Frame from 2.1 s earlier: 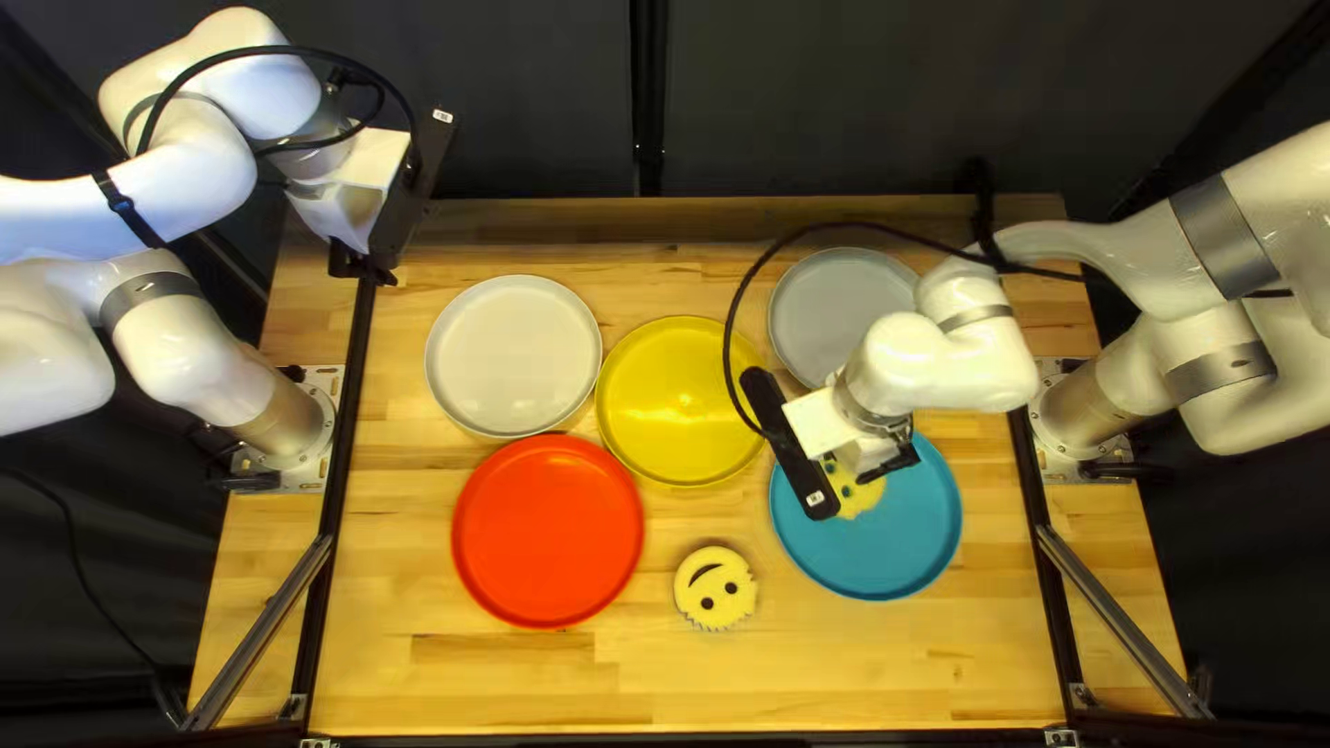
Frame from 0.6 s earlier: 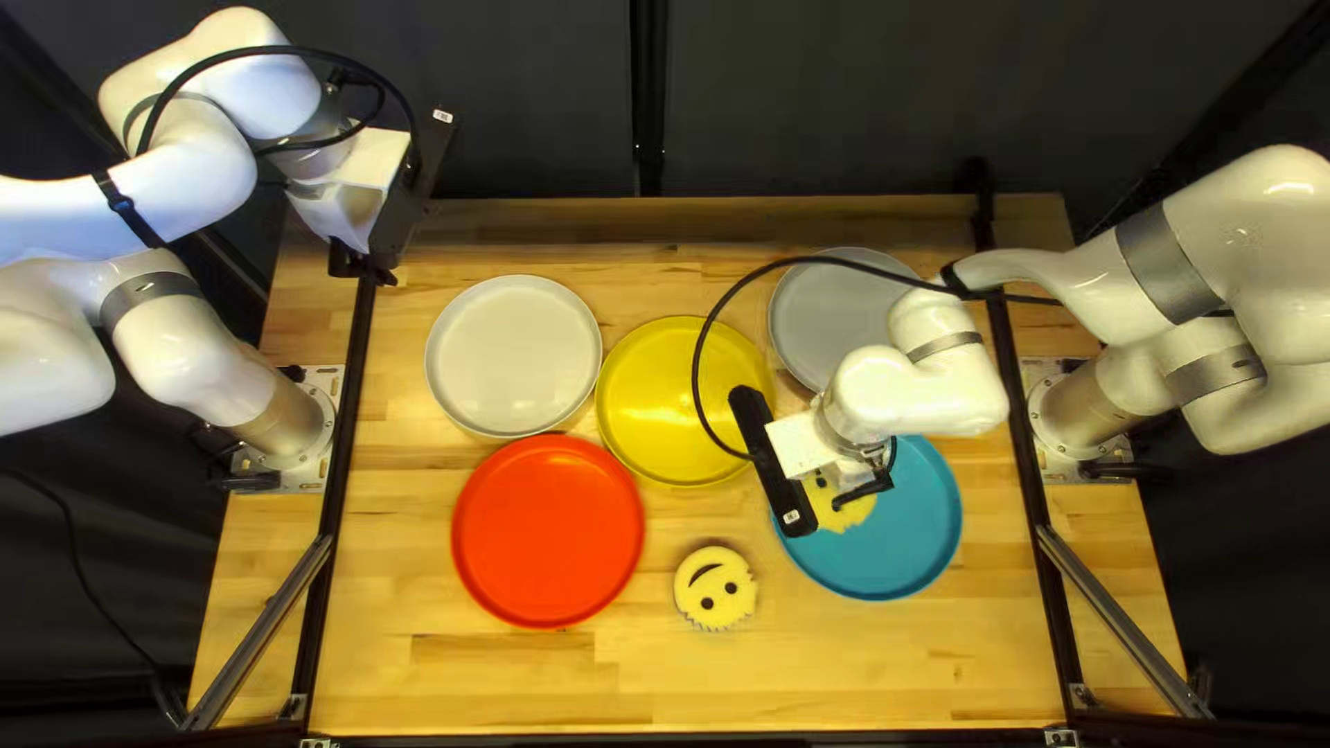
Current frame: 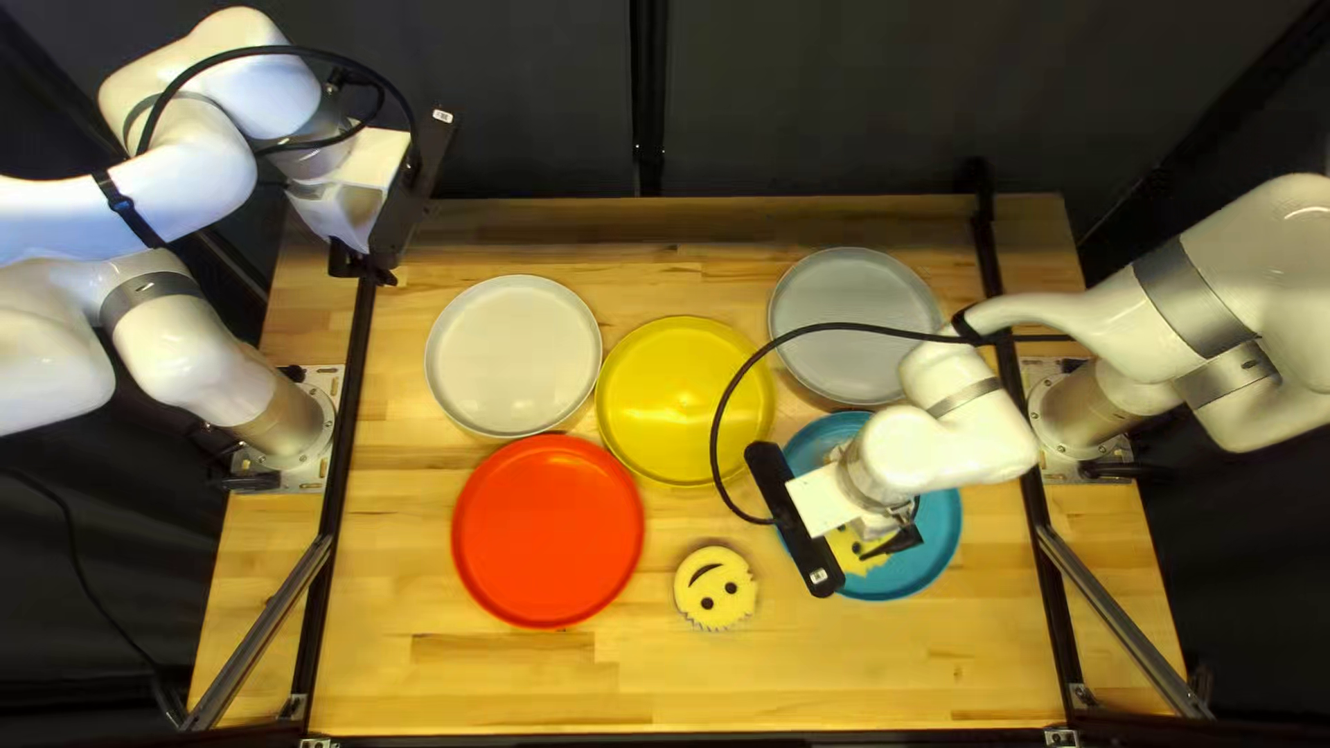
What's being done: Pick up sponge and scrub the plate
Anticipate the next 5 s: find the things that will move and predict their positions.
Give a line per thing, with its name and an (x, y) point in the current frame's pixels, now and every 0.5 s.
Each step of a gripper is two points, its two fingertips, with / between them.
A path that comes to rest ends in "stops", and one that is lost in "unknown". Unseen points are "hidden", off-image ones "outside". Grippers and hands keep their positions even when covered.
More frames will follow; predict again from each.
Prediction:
yellow smiley sponge: (858, 538) (830, 480) (858, 522) (865, 501) (857, 477) (892, 505) (904, 504) (908, 493) (897, 482) (845, 471) (876, 465)
robot's right gripper: (846, 503)/(846, 503) (819, 449)/(819, 449) (848, 487)/(848, 487) (859, 477)/(859, 477) (838, 436)/(838, 436) (875, 476)/(875, 476) (885, 457)/(885, 457) (873, 437)/(873, 437) (887, 456)/(887, 456) (827, 442)/(827, 442) (868, 440)/(868, 440)

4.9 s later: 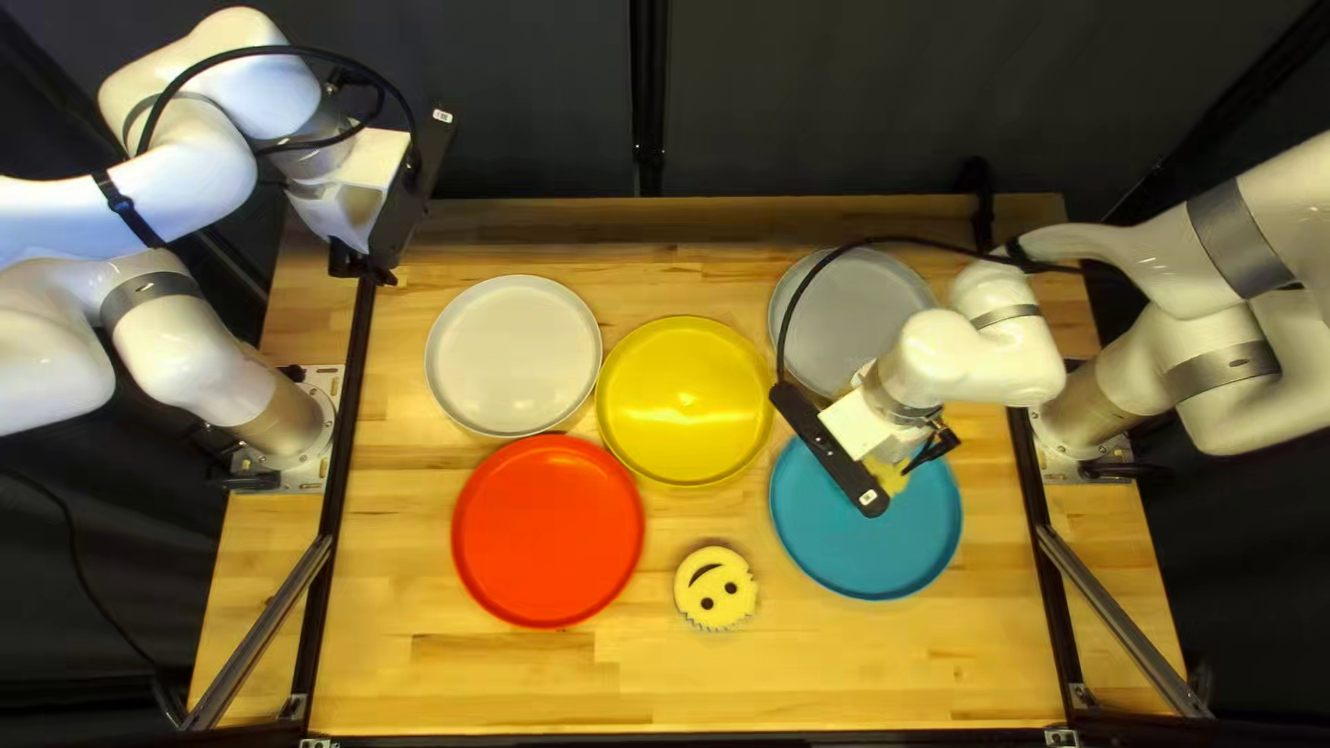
yellow smiley sponge: (877, 463) (873, 473) (842, 489) (861, 495) (855, 504) (848, 513) (856, 526) (900, 506) (867, 515) (876, 513) (885, 505)
robot's right gripper: (859, 441)/(859, 441) (858, 453)/(858, 453) (811, 473)/(811, 473) (858, 470)/(858, 470) (864, 482)/(864, 482) (809, 477)/(809, 477) (836, 500)/(836, 500) (887, 478)/(887, 478) (852, 487)/(852, 487) (826, 487)/(826, 487) (885, 469)/(885, 469)

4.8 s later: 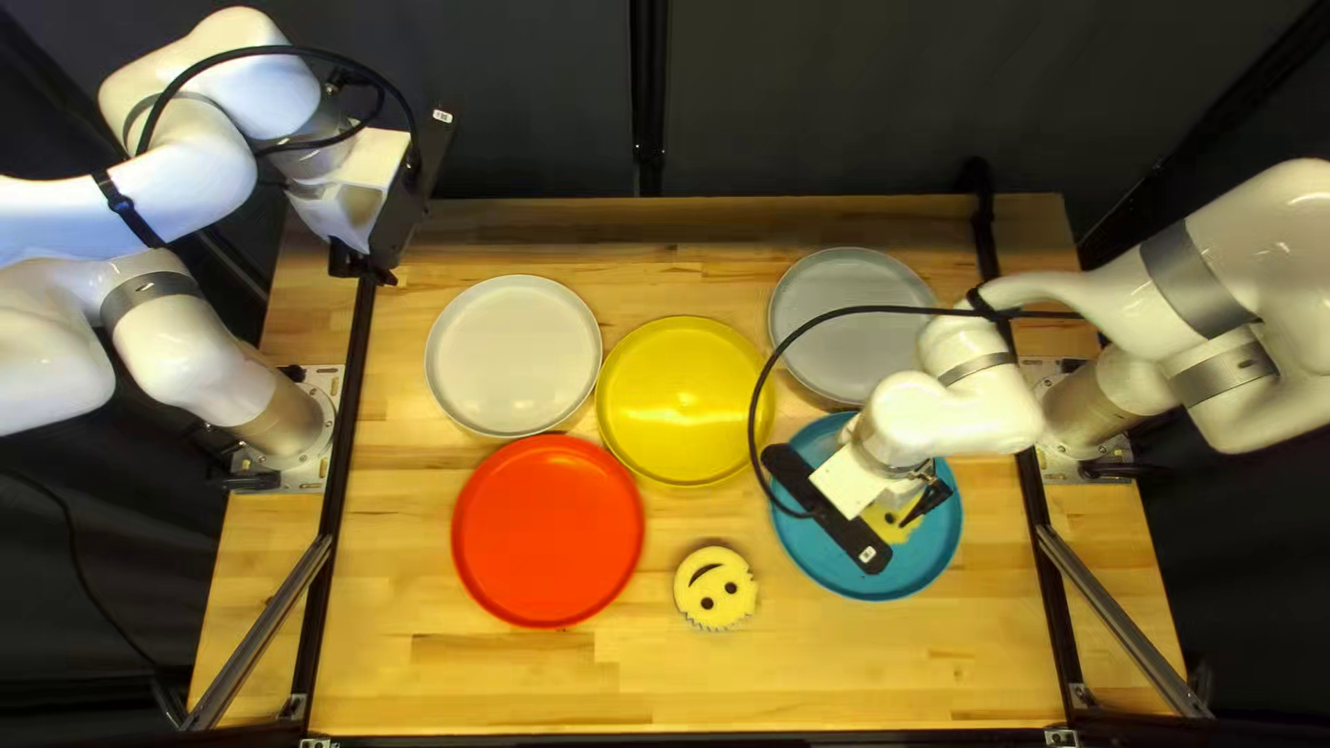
yellow smiley sponge: (889, 509) (879, 499) (850, 489) (884, 471) (867, 462) (864, 465) (867, 470) (854, 480) (841, 493) (847, 495) (855, 496)
robot's right gripper: (865, 482)/(865, 482) (875, 469)/(875, 469) (818, 464)/(818, 464) (867, 446)/(867, 446) (850, 446)/(850, 446) (829, 441)/(829, 441) (862, 444)/(862, 444) (838, 467)/(838, 467) (829, 471)/(829, 471) (822, 436)/(822, 436) (846, 491)/(846, 491)

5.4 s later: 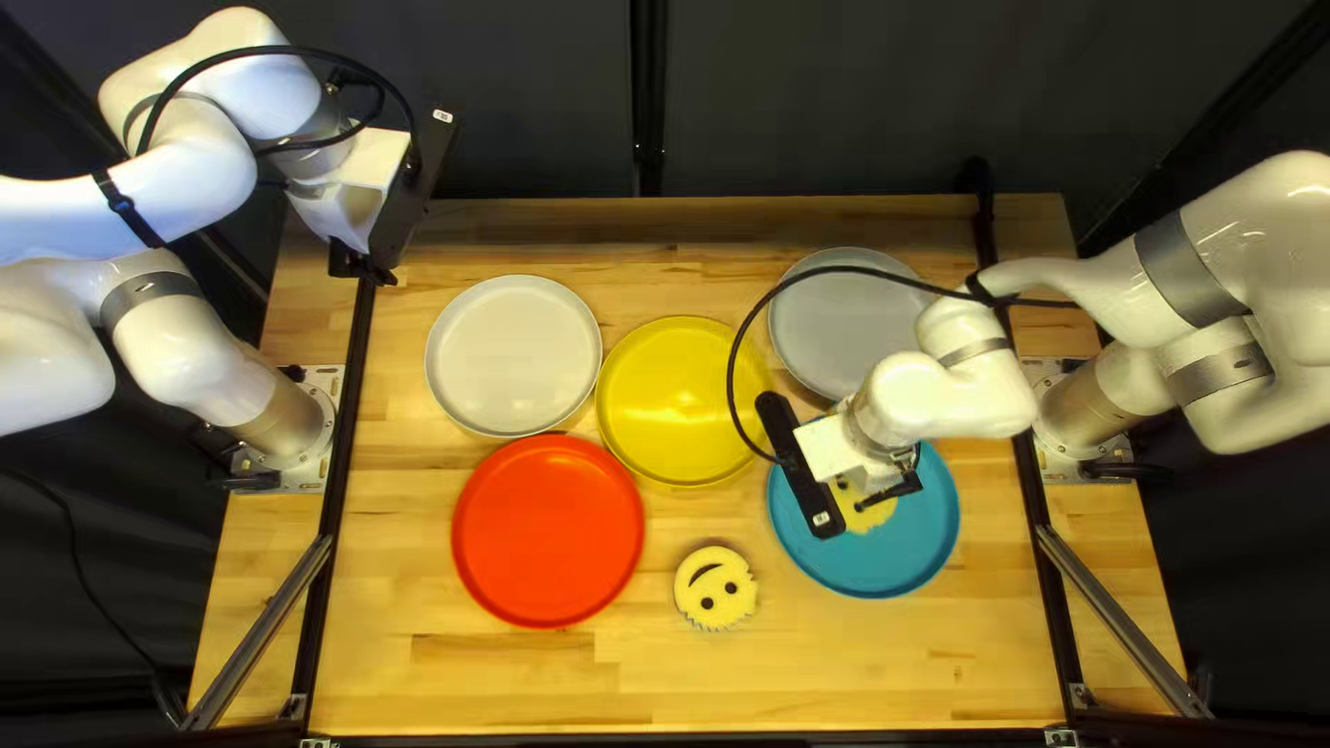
yellow smiley sponge: (862, 497) (875, 484) (896, 508) (897, 505) (885, 495) (874, 486) (847, 467) (804, 445) (762, 431) (718, 408) (717, 391)
robot's right gripper: (849, 466)/(849, 466) (863, 437)/(863, 437) (887, 491)/(887, 491) (884, 447)/(884, 447) (894, 459)/(894, 459) (888, 482)/(888, 482) (813, 419)/(813, 419) (802, 414)/(802, 414) (751, 402)/(751, 402) (715, 374)/(715, 374) (713, 372)/(713, 372)

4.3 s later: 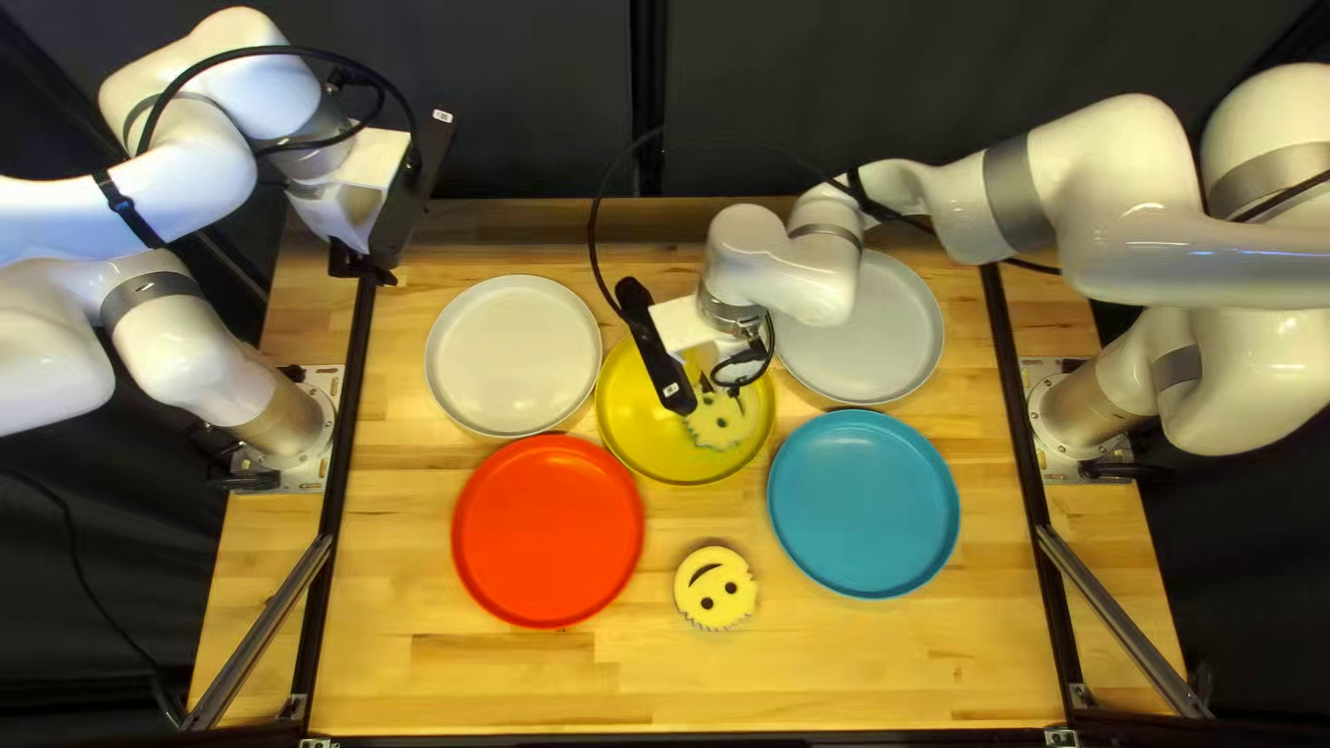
yellow smiley sponge: (719, 413) (717, 397) (716, 381) (716, 374) (716, 385) (701, 381) (703, 385) (701, 418) (685, 386) (672, 379) (664, 410)
robot's right gripper: (716, 381)/(716, 381) (715, 374)/(715, 374) (710, 359)/(710, 359) (709, 331)/(709, 331) (717, 375)/(717, 375) (694, 362)/(694, 362) (697, 344)/(697, 344) (694, 393)/(694, 393) (677, 347)/(677, 347) (669, 356)/(669, 356) (657, 380)/(657, 380)

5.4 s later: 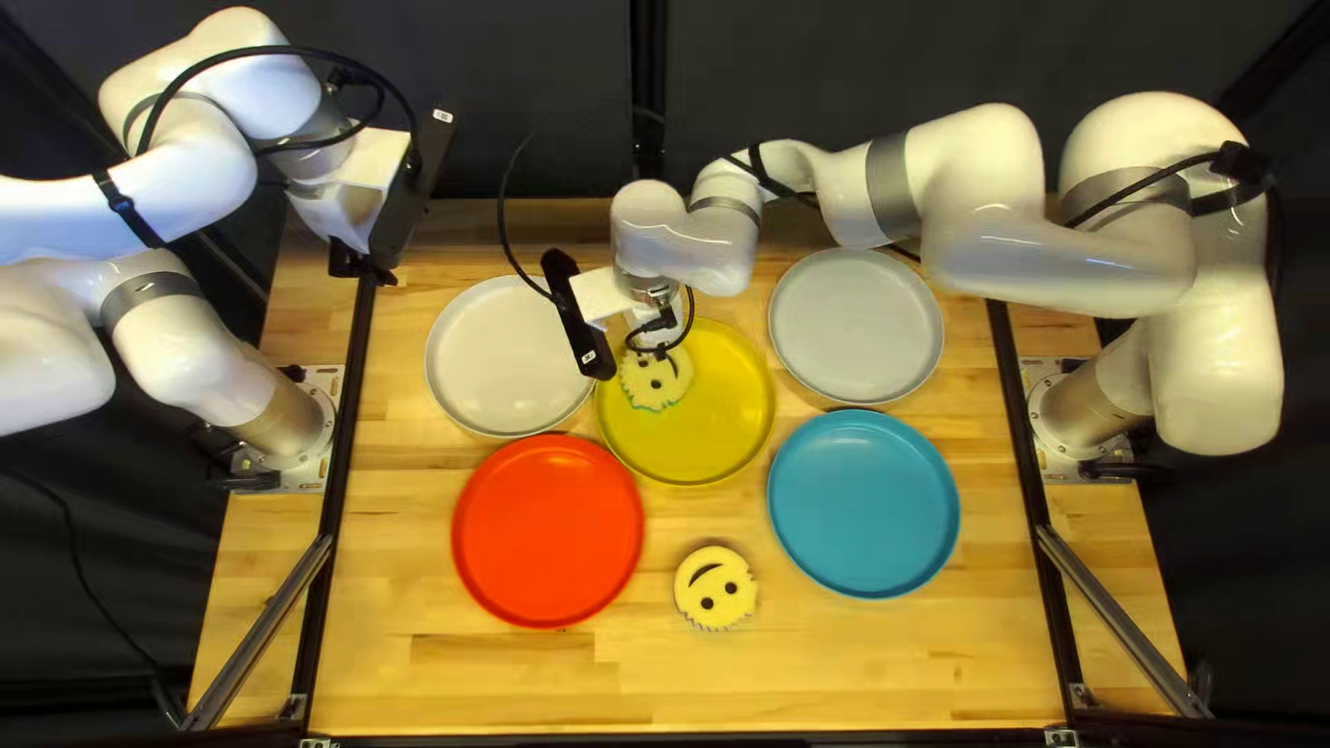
yellow smiley sponge: (657, 374) (667, 416) (698, 425) (662, 416) (686, 412) (694, 409) (662, 402) (690, 400) (715, 397) (716, 389) (717, 382)
robot's right gripper: (650, 345)/(650, 345) (656, 389)/(656, 389) (702, 399)/(702, 399) (653, 391)/(653, 391) (670, 394)/(670, 394) (701, 381)/(701, 381) (636, 369)/(636, 369) (691, 371)/(691, 371) (689, 370)/(689, 370) (648, 352)/(648, 352) (717, 349)/(717, 349)

